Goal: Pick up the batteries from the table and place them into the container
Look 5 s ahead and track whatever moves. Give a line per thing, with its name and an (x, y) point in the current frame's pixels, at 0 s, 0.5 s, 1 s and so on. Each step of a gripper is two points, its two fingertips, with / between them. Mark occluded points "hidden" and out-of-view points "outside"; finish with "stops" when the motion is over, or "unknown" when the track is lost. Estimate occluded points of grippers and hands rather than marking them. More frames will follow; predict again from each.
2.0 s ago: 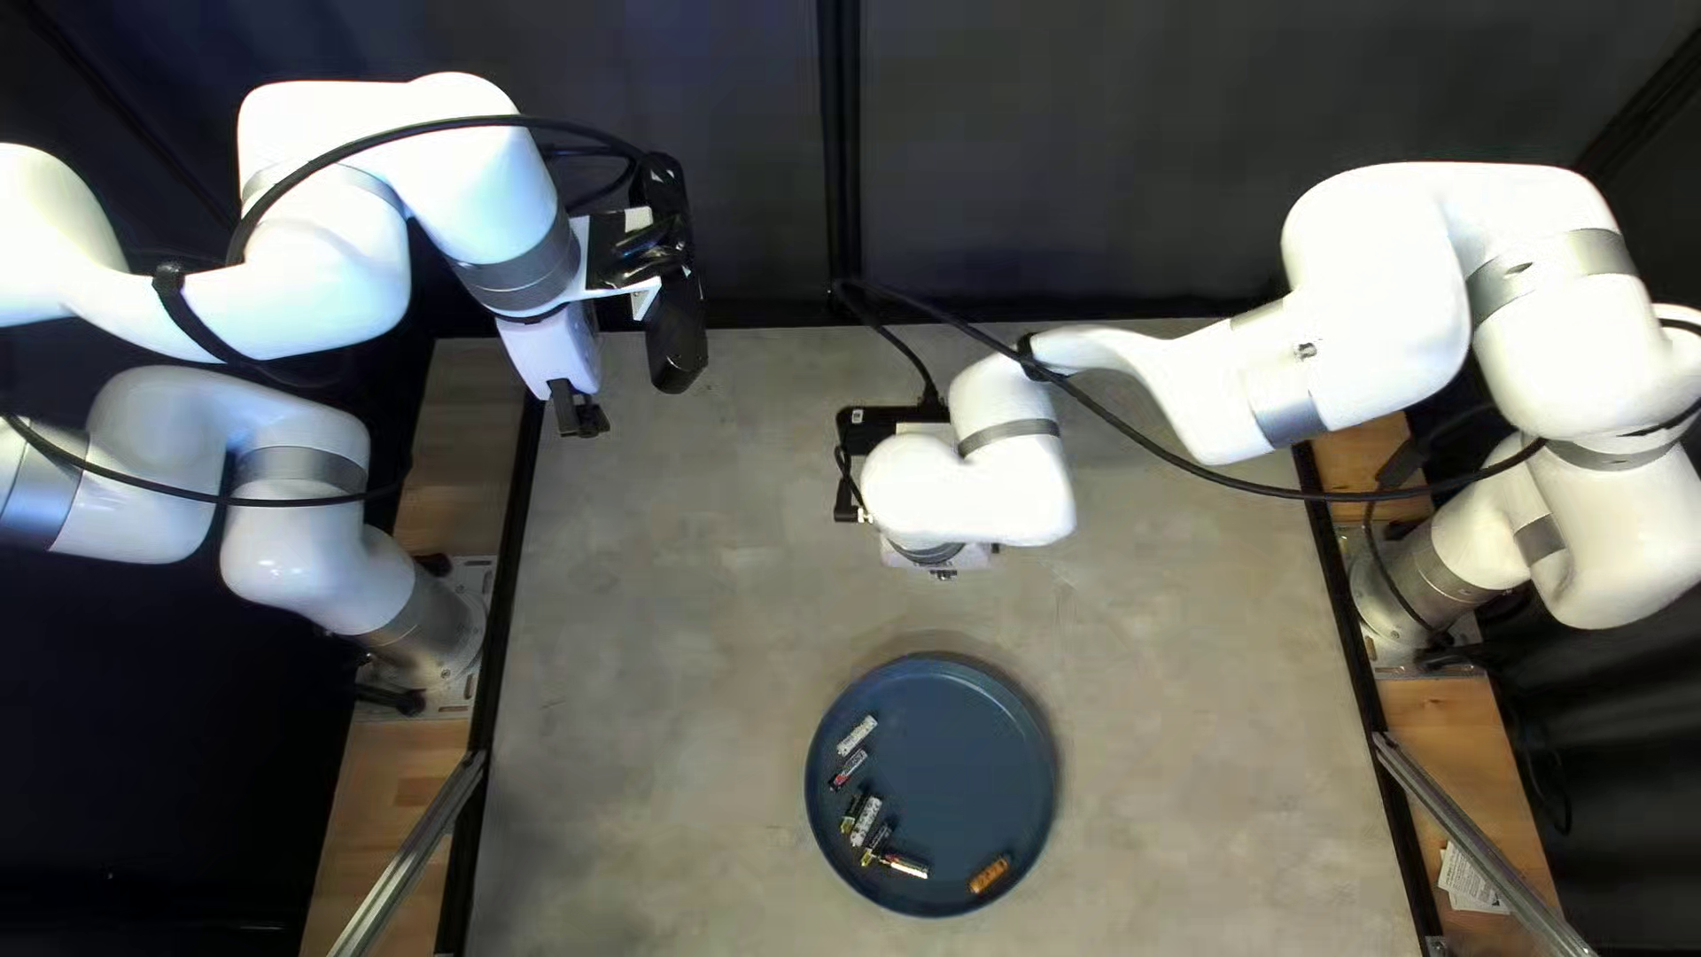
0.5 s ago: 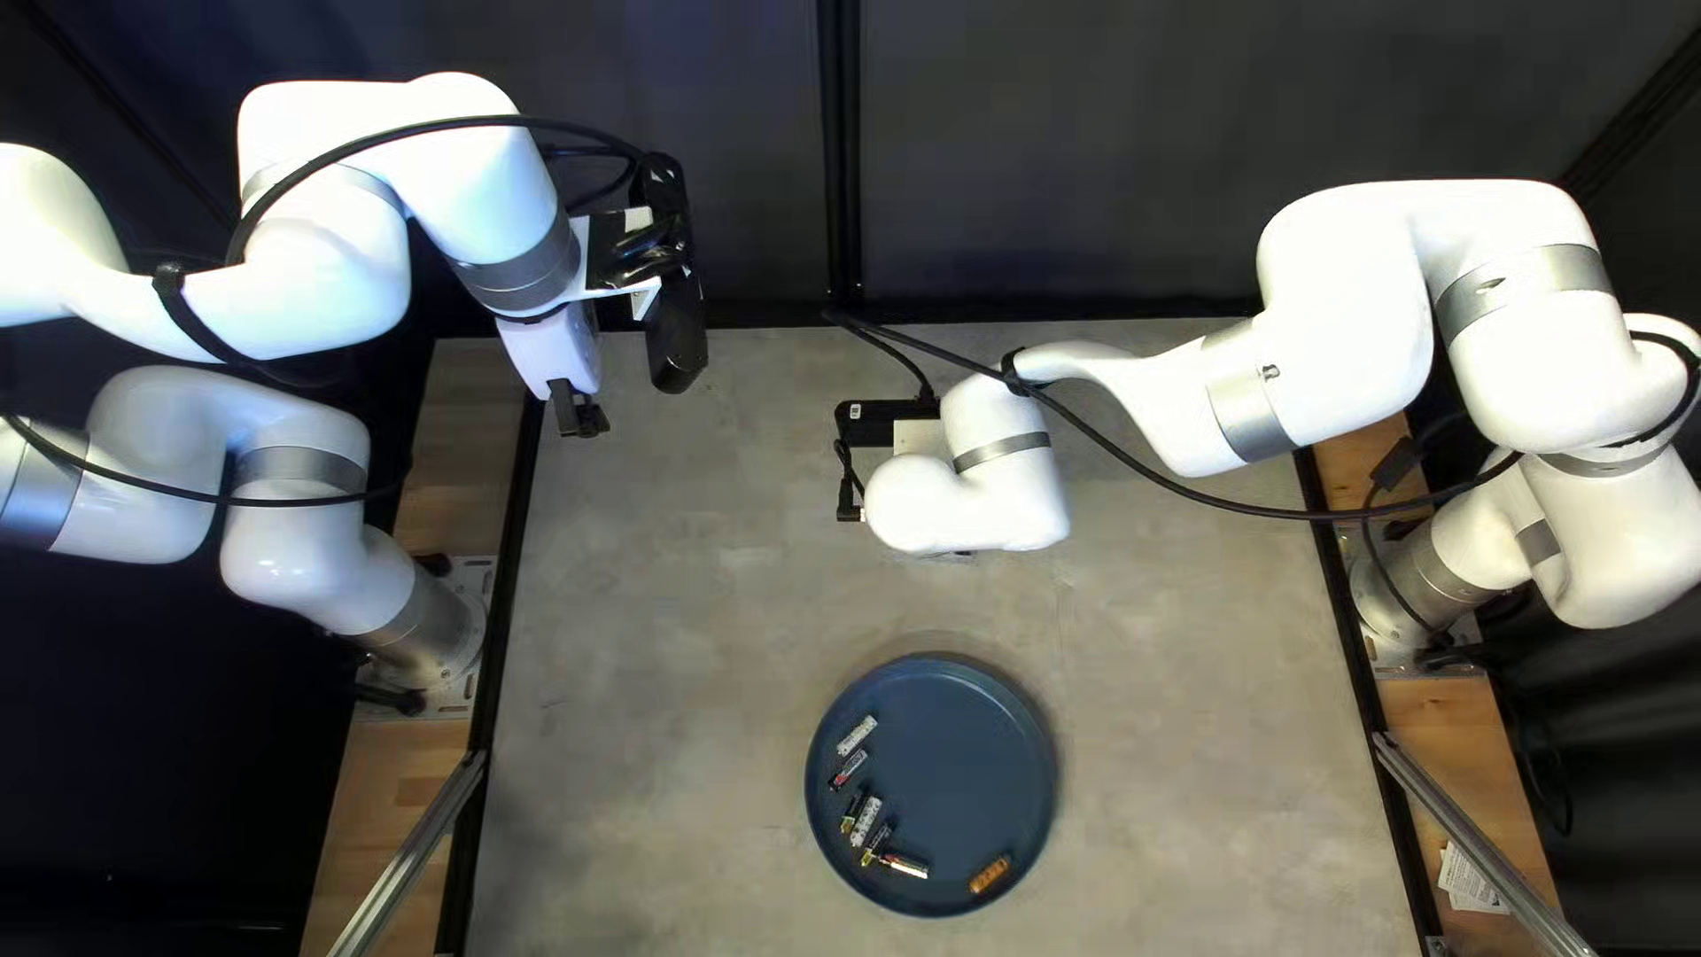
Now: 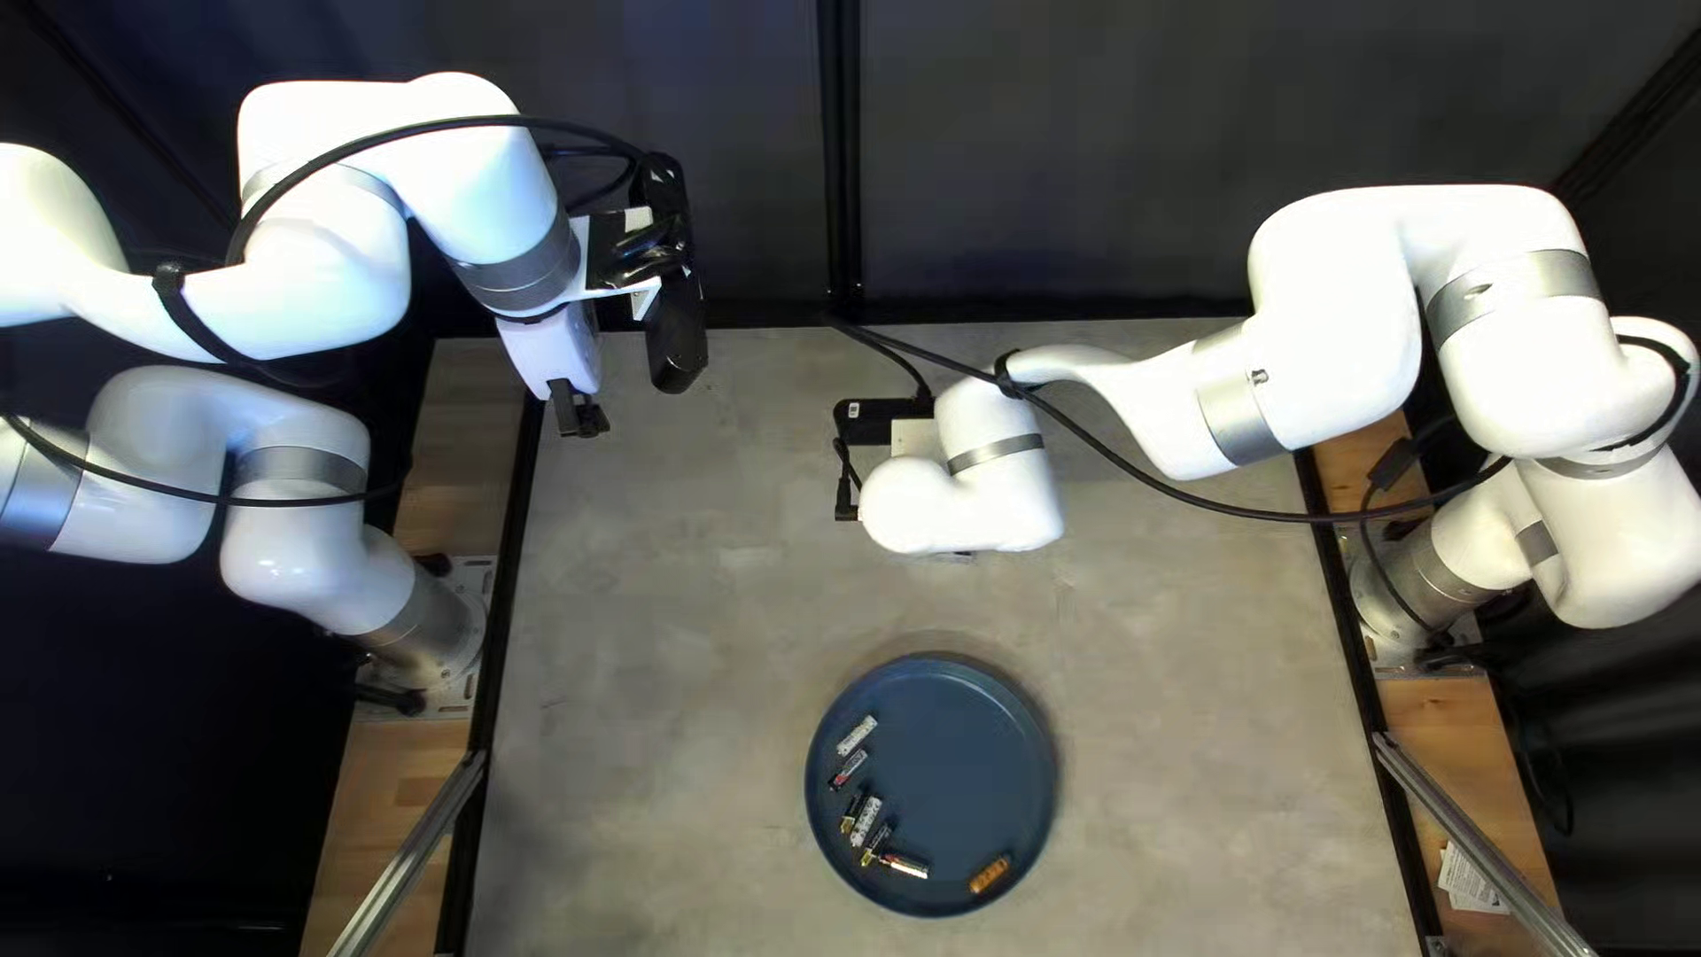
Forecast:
robot's right gripper: (902, 522)/(982, 520) (901, 530)/(982, 528) (910, 568)/(994, 557) (935, 647)/(1011, 605) (939, 684)/(991, 615) (952, 715)/(972, 629) (963, 736)/(948, 647) (939, 728)/(893, 652) (924, 765)/(873, 695) (914, 762)/(863, 696) (905, 764)/(861, 710)

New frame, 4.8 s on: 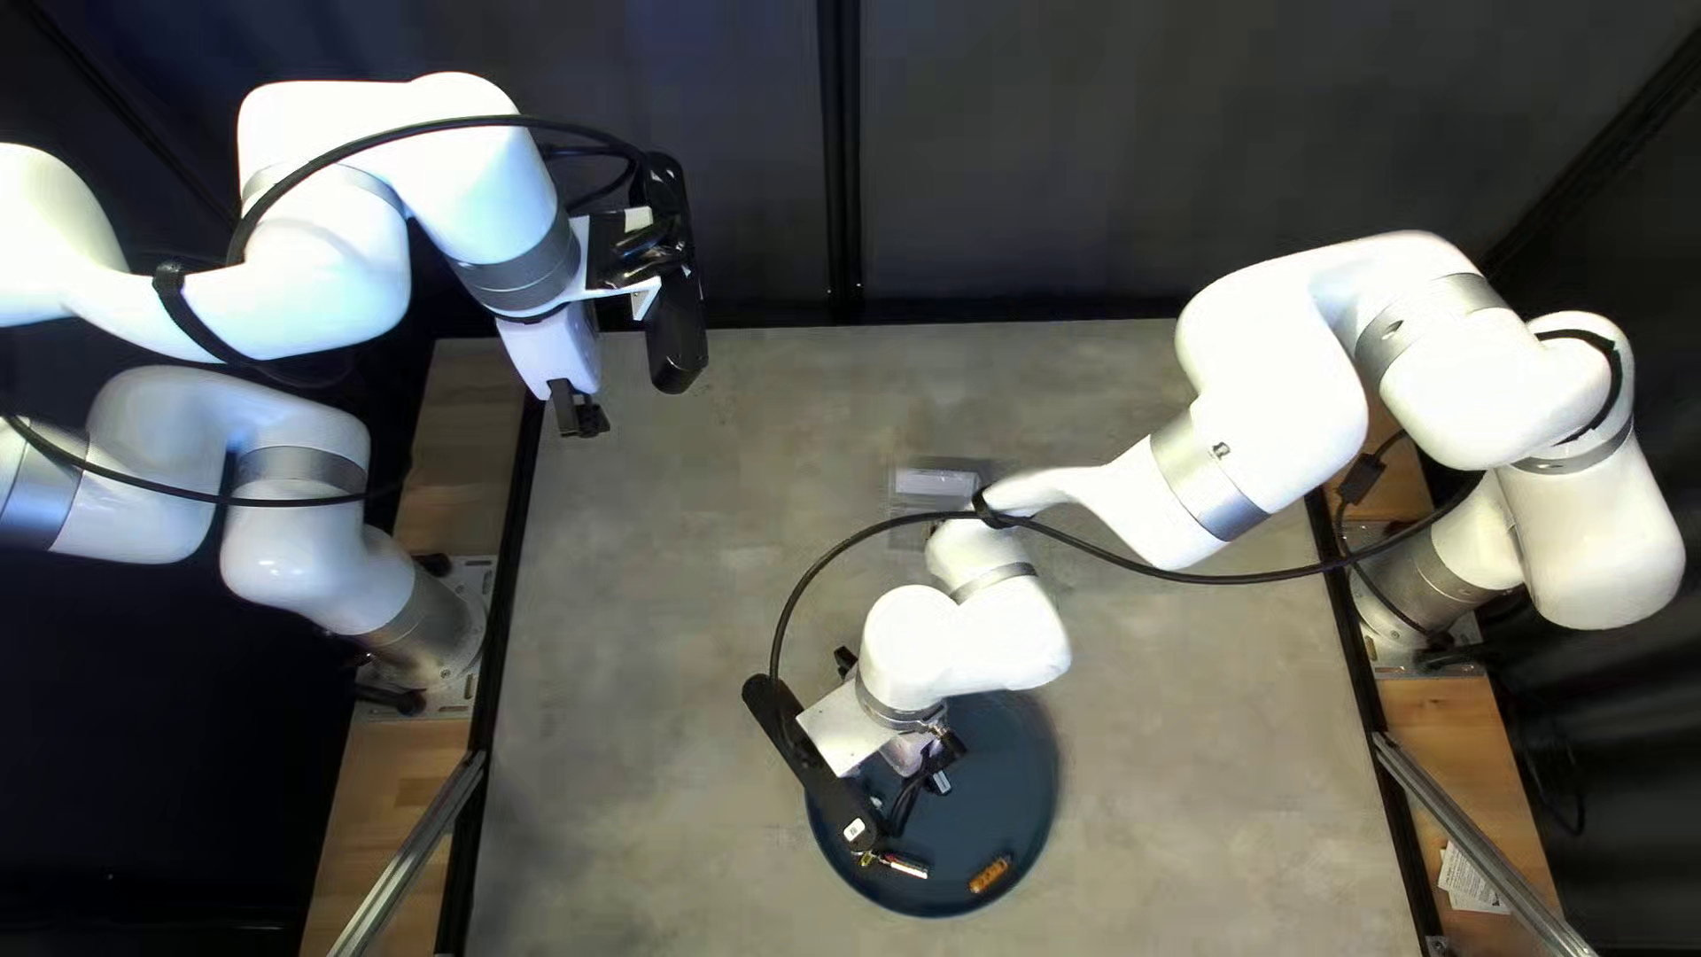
silver battery: hidden hidden hidden hidden (936, 681) hidden hidden hidden hidden hidden (965, 556)
robot's right gripper: (913, 770)/(862, 705) (900, 761)/(865, 717) (882, 740)/(882, 740) (923, 704)/(923, 704) (953, 679)/(953, 679) (966, 639)/(966, 639) (968, 636)/(968, 636) (974, 600)/(974, 600) (986, 576)/(986, 576) (966, 569)/(966, 569) (971, 569)/(971, 569)

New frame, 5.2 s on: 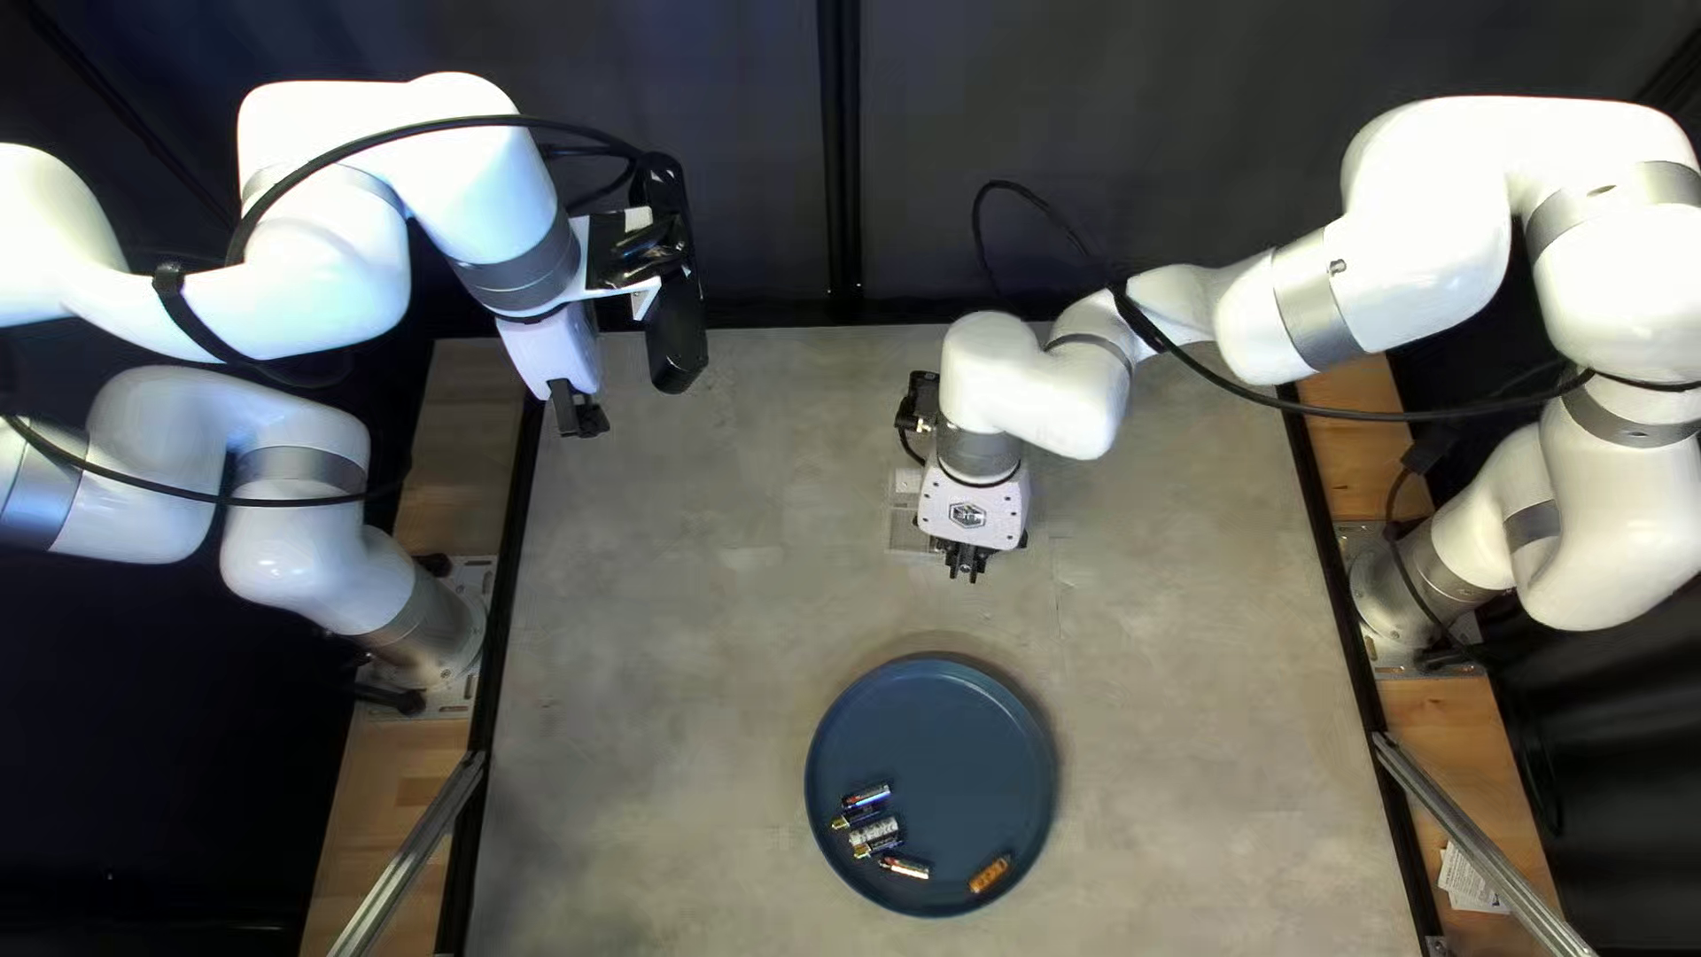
robot's right gripper: (971, 562)/(971, 562) (966, 560)/(966, 560) (964, 561)/(964, 561) (966, 551)/(966, 551) (965, 544)/(965, 544) (965, 544)/(965, 544) (935, 534)/(1007, 537) (926, 542)/(1008, 545) (917, 577)/(999, 566) (922, 582)/(1002, 562) (971, 560)/(971, 560)

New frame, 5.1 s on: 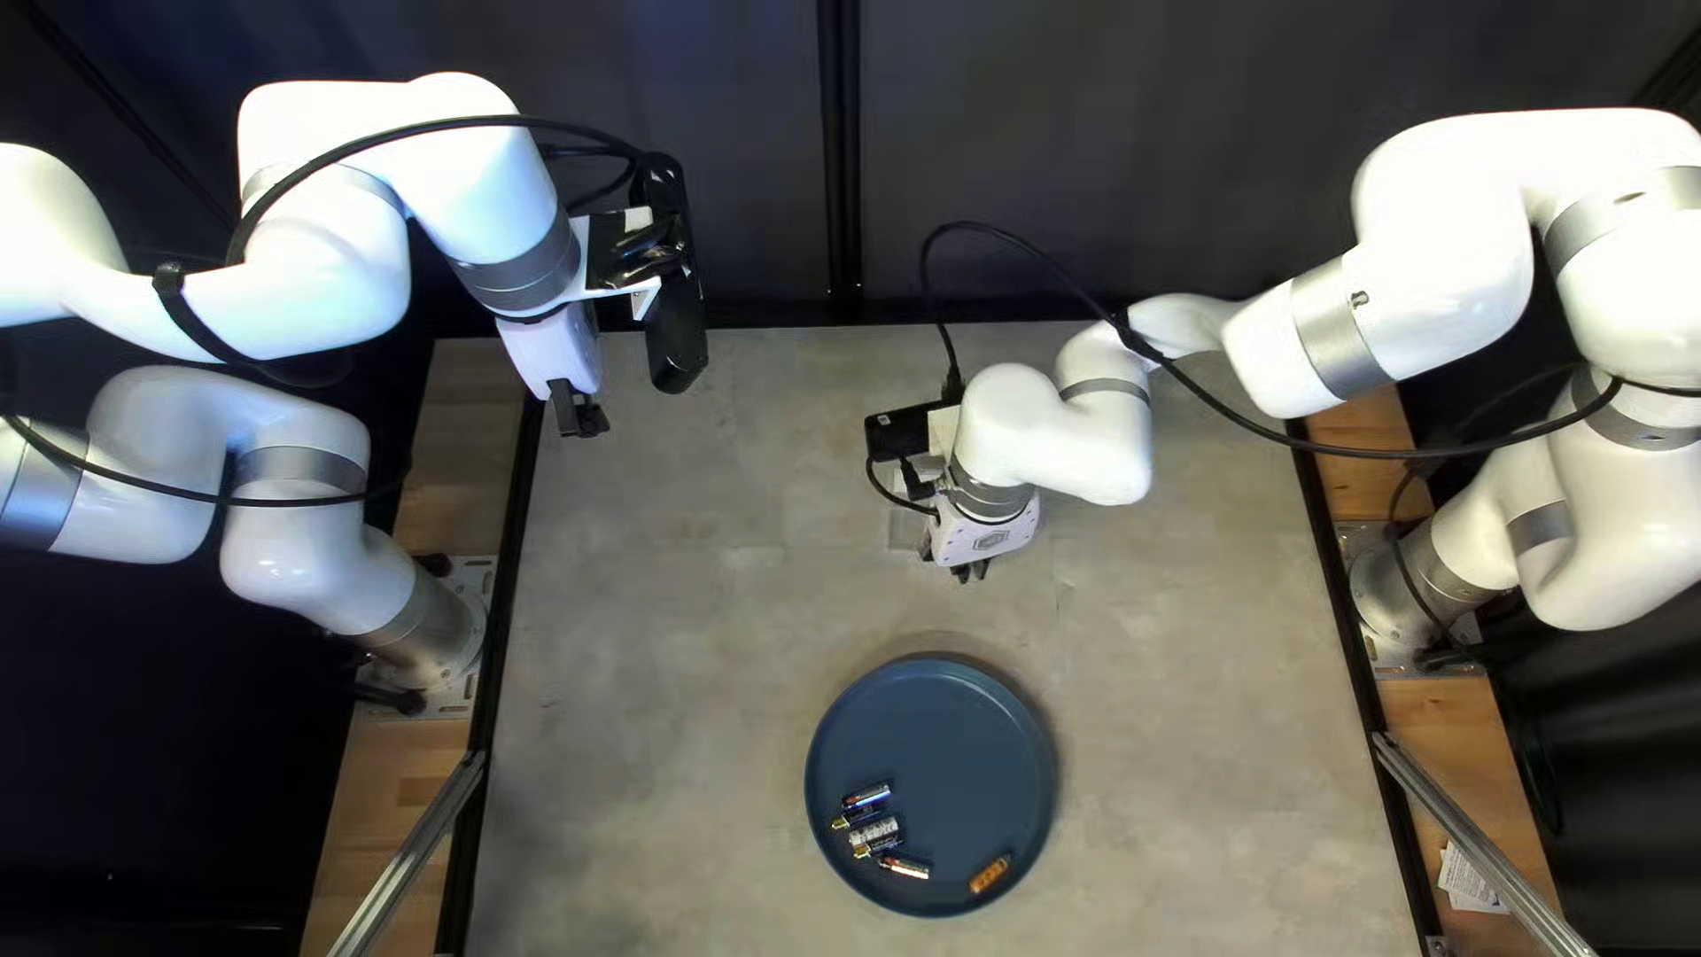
black and silver battery: (866, 797) (866, 797) (866, 797) (866, 797) (866, 797) (866, 797) (866, 797) (866, 797) (867, 797) (873, 792) (881, 764)
robot's right gripper: (970, 561)/(970, 561) (973, 563)/(973, 563) (969, 548)/(969, 548) (975, 575)/(975, 575) (981, 611)/(1032, 551) (1068, 593)/(1076, 514) (1024, 651)/(1027, 572) (970, 721)/(1000, 642) (984, 674)/(991, 655) (986, 665)/(986, 665) (1021, 671)/(1021, 671)

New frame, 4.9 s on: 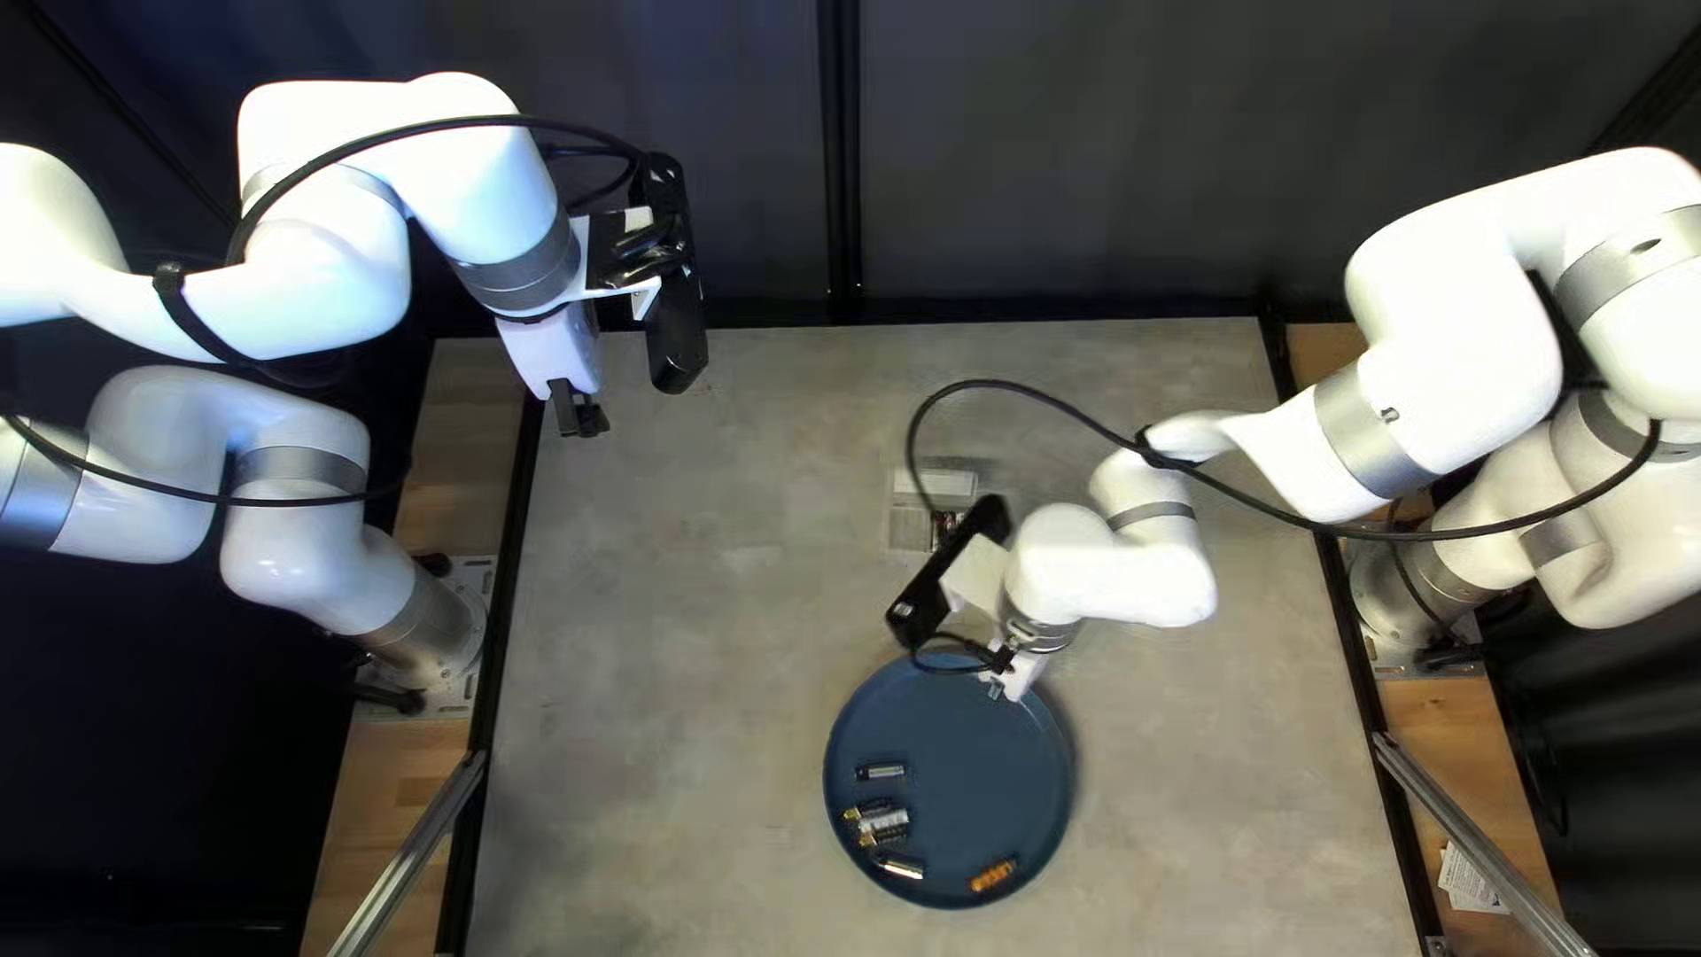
black and silver battery: (880, 771) (886, 727) (892, 701) (889, 709) (890, 710) (890, 712) (902, 722) (909, 720) (912, 712) stops
black and gold battery: (869, 811) (862, 758) (863, 741) (864, 739) (864, 739) (866, 739) (878, 733) (887, 721) (892, 708) stops
silver battery: (882, 821) (869, 795) (866, 790) (866, 790) (866, 790) (870, 790) (870, 784) (874, 761) (881, 733) (885, 715) (885, 715)
black and gold battery: (885, 837) (865, 815) (861, 811) (861, 811) (861, 811) (865, 809) (862, 798) (865, 773) (871, 744) (874, 726) (874, 726)
black and silver battery: (898, 867) (870, 844) (864, 840) (864, 840) (864, 840) (868, 838) (861, 825) (858, 798) (858, 767) (858, 747) (858, 747)
orange battery: (991, 875) (954, 879) (946, 880) (946, 880) (946, 880) (952, 878) (932, 885) (912, 869) (896, 845) (885, 829) (885, 829)
robot's right gripper: (1015, 670)/(1015, 670) (1013, 713)/(1078, 667) (1012, 713)/(1074, 662) (1005, 685)/(1045, 617) (990, 695)/(1016, 622) (992, 657)/(992, 657) (1017, 671)/(1017, 671) (1069, 697)/(1069, 697) (1025, 723)/(1103, 700) stops

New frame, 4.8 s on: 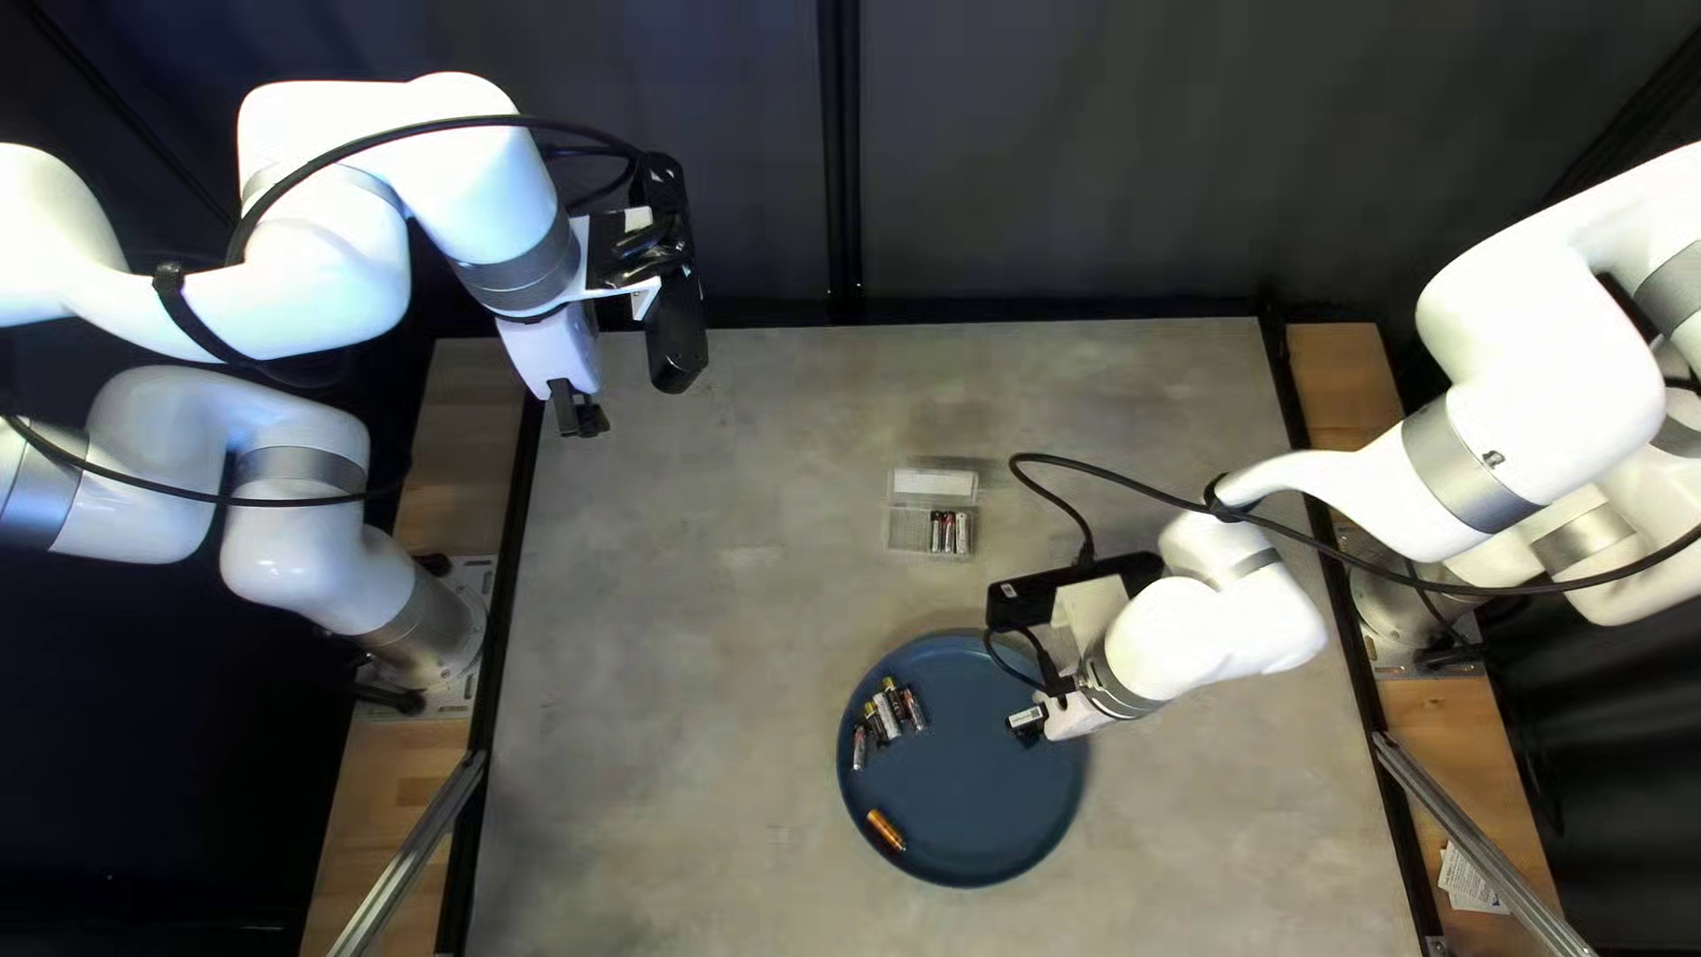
black and silver battery: (914, 707) (914, 707) (914, 707) (916, 710) (926, 705) (944, 689) (957, 678) stops
black and gold battery: (896, 699) (896, 699) (896, 699) (897, 703) (907, 705) (924, 702) stops
robot's right gripper: (1026, 723)/(1103, 700) (1026, 724)/(1096, 682) (1027, 705)/(1075, 644) (1042, 674)/(1042, 674) (1050, 679)/(1050, 679) (1085, 710)/(1088, 710) (1046, 729)/(1129, 722) (1098, 648)/(1162, 597) (1209, 557)/(1226, 474) (1204, 456)/(1231, 378) (1204, 454)/(1231, 377)

